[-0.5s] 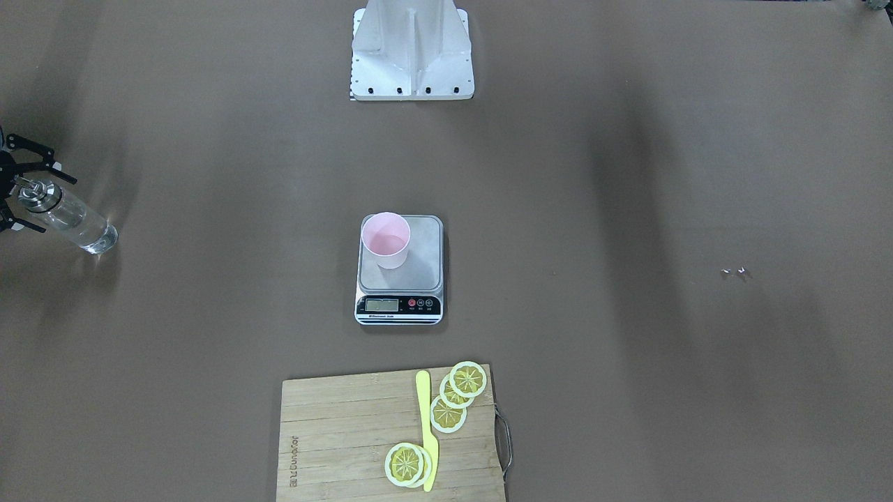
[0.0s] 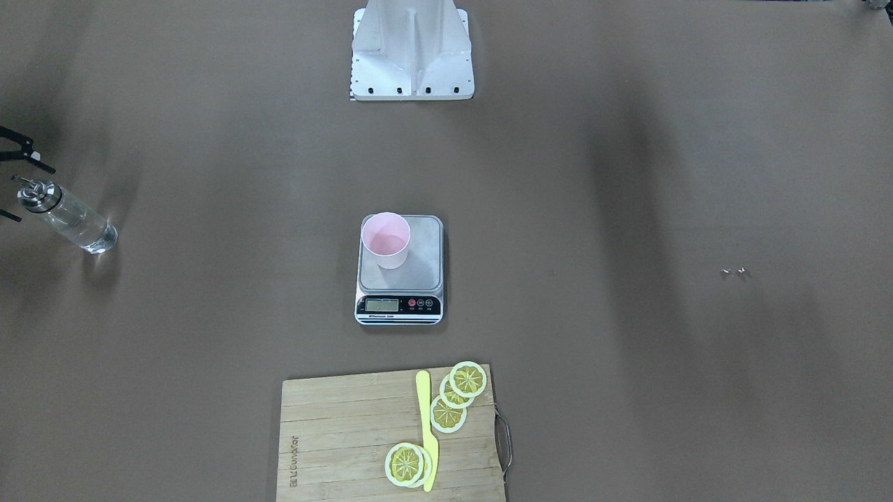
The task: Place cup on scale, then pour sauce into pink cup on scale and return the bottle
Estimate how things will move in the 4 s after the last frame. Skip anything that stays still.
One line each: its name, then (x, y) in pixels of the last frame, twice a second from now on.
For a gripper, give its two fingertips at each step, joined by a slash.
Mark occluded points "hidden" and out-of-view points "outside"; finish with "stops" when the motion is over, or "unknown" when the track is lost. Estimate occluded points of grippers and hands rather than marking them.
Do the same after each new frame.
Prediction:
robot's right gripper: (52, 175)/(20, 219) outside outside outside outside outside outside outside outside

